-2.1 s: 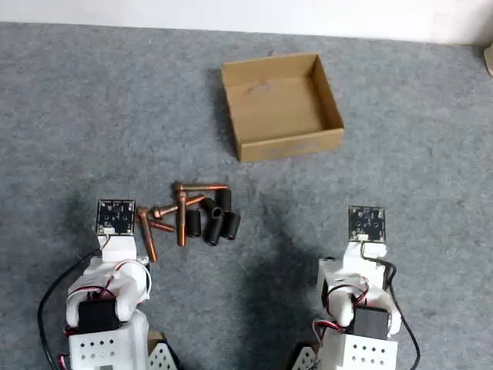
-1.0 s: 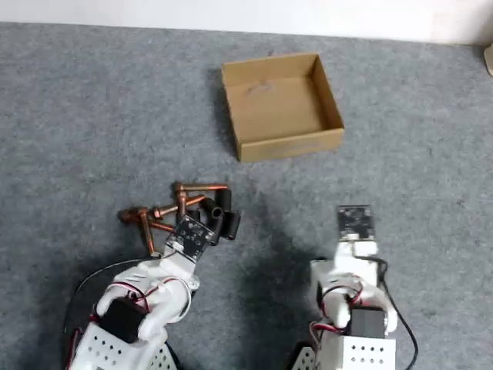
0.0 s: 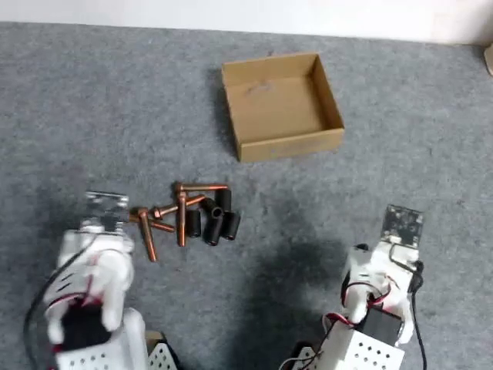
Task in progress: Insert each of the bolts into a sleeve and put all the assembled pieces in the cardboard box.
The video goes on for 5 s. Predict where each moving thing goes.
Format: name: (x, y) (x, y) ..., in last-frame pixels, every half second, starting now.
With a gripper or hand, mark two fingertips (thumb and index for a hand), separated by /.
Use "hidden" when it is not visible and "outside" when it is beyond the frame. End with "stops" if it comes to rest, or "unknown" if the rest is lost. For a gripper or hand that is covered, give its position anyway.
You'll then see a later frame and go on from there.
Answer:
black sleeve: (230, 226) (230, 226) (230, 226) (230, 226) (230, 226) (230, 226) (235, 226) (238, 226) (260, 199) (291, 177) (302, 177)
black sleeve: (223, 200) (223, 200) (223, 200) hidden hidden hidden hidden hidden (238, 197) stops
left gripper: (110, 237)/(118, 238) (106, 211)/(114, 210) (103, 190)/(112, 186) (103, 189)/(113, 185) (104, 189)/(114, 184) (105, 190)/(115, 185) (105, 190)/(115, 185) (105, 190)/(115, 185) (114, 189)/(124, 185) (121, 191)/(135, 186) (129, 200)/(150, 195)
right gripper: (370, 254)/(377, 257) (326, 224)/(336, 225) (281, 201)/(295, 201) (236, 211)/(257, 212) (209, 218)/(234, 220) (207, 219)/(236, 224) (220, 222)/(243, 228) (229, 222)/(246, 228) (252, 195)/(270, 200) (282, 173)/(300, 179) (294, 173)/(311, 179)

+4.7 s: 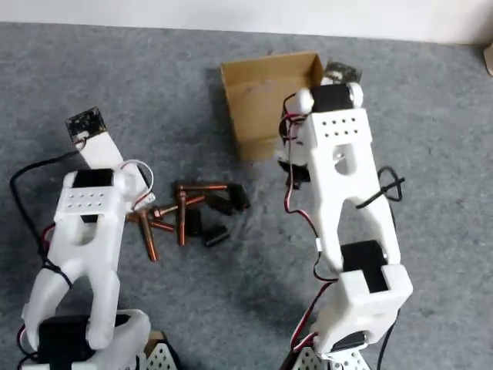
copper bolt: (147, 234) (147, 234) (147, 234) (147, 234) (148, 232) (151, 223) (154, 214) (156, 204) (149, 192) (139, 196) (130, 192)
copper bolt: (146, 221) hidden hidden hidden hidden hidden hidden (135, 215) stops
black sleeve: (300, 174) (303, 179) (306, 183) (306, 183) (306, 183) (306, 183) (306, 183) (306, 183) (307, 184) hidden (291, 207)
left gripper: (122, 193)/(137, 187) (133, 205)/(159, 200) (142, 217)/(177, 214) (139, 227)/(177, 225) (136, 225)/(159, 219) (141, 215)/(160, 211) (146, 205)/(160, 202) (149, 194)/(159, 192) (142, 183)/(153, 182) (132, 193)/(145, 193) (124, 192)/(140, 192)
right gripper: (292, 170)/(310, 176) (295, 175)/(313, 181) (297, 179)/(315, 185) (297, 180)/(315, 186) (297, 180)/(315, 186) (297, 180)/(315, 186) (297, 180)/(315, 186) (297, 180)/(315, 186) (298, 181)/(316, 186) (305, 192)/(324, 198) (294, 202)/(312, 203)

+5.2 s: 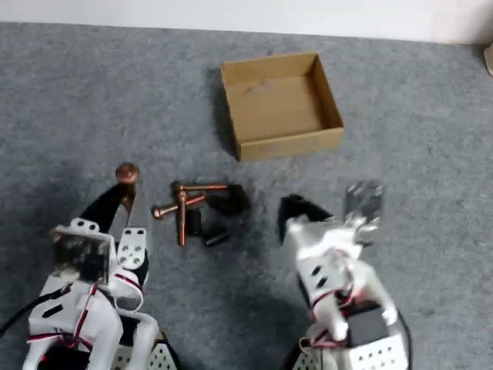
copper bolt: (128, 183) (162, 150) (233, 178) (229, 179) (226, 179) (227, 180) (230, 183) (233, 190) (236, 205) (240, 210) (246, 217)
black sleeve: (291, 207) (243, 207) (243, 205) (244, 205) (245, 206) (245, 206) (244, 207) (241, 209) (239, 213) (240, 212) (246, 219)
left gripper: (122, 184)/(139, 183) (156, 149)/(182, 142) (225, 177)/(252, 179) (222, 178)/(246, 178) (219, 179)/(239, 177) (220, 179)/(241, 177) (223, 183)/(243, 181) (227, 190)/(245, 190) (215, 192)/(255, 205) (192, 181)/(218, 187) (161, 177)/(168, 177)
right gripper: (283, 203)/(300, 199) (236, 207)/(253, 199) (237, 207)/(253, 199) (238, 206)/(253, 198) (238, 205)/(253, 197) (238, 205)/(253, 197) (237, 207)/(252, 199) (233, 211)/(250, 203) (231, 215)/(249, 204) (231, 214)/(249, 203) (236, 220)/(255, 212)

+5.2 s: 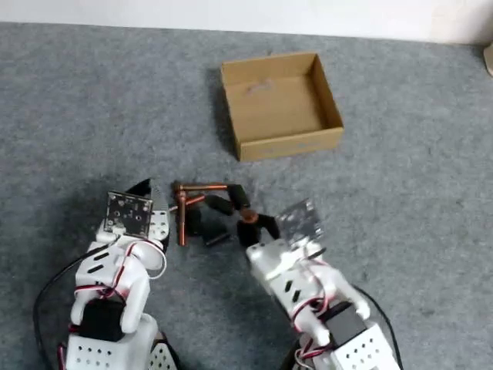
copper bolt: (249, 221) (285, 137) (320, 102) (310, 110) hidden hidden hidden (320, 123) stops
black sleeve: (249, 224) (285, 139) (320, 96) hidden hidden hidden hidden (319, 124) stops
left gripper: (148, 180)/(154, 180) (129, 183)/(135, 182) stops
right gripper: (240, 225)/(259, 218) (275, 138)/(295, 134) (311, 96)/(330, 95) (302, 107)/(322, 106) (303, 104)/(334, 103) (306, 92)/(337, 93) (262, 156)/(289, 148) (219, 219)/(241, 203) (215, 213)/(237, 197) (219, 207)/(240, 193) (227, 200)/(247, 191)
human hand: outside outside (387, 367)/(408, 351) (362, 368)/(374, 356) outside outside outside outside outside outside outside

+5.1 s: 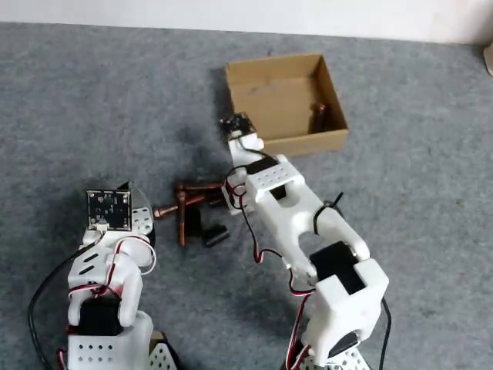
black sleeve: hidden hidden hidden hidden (254, 180) (270, 191) (286, 201) stops
left gripper: (127, 183)/(132, 182) (129, 182)/(135, 181) (129, 182)/(135, 181) (129, 182)/(135, 181) (129, 182)/(135, 181) (143, 193)/(159, 193) (157, 204)/(182, 206) (165, 209)/(187, 210) (172, 212)/(187, 213) (175, 214)/(186, 214) (184, 212)/(196, 214)
right gripper: (229, 199)/(249, 190) (231, 197)/(249, 190) (231, 197)/(249, 190) (236, 180)/(253, 174) (246, 193)/(264, 187) (260, 203)/(279, 199) (274, 213)/(294, 210) stops

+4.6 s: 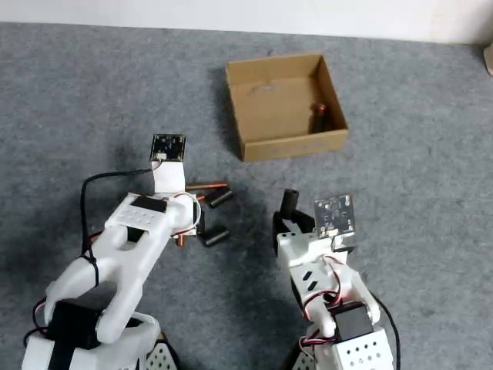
copper bolt: (181, 218) (191, 220) (177, 163) (204, 170) (232, 176) (240, 179) (226, 167) (221, 166) (227, 177) (233, 188) (236, 193)
copper bolt: (178, 207) hidden (186, 216) hidden hidden hidden hidden (186, 216) hidden hidden hidden
black sleeve: (289, 203) (289, 203) (289, 203) hidden hidden hidden (235, 210) (235, 211) hidden hidden hidden
black sleeve: (197, 223) hidden (207, 220) hidden hidden hidden hidden hidden hidden hidden hidden
left gripper: (176, 214)/(186, 214) (186, 211)/(198, 214) (171, 162)/(187, 162) (198, 168)/(215, 168) (226, 173)/(244, 173) (235, 176)/(253, 176) (221, 166)/(240, 164) (216, 165)/(234, 162) (222, 175)/(239, 174) (228, 186)/(246, 186) (231, 192)/(249, 191)
right gripper: (277, 215)/(297, 213) (277, 215)/(297, 213) (277, 215)/(297, 213) (258, 218)/(276, 213) (239, 221)/(256, 213) (225, 230)/(241, 221) (225, 228)/(241, 219) (227, 224)/(243, 215) stops

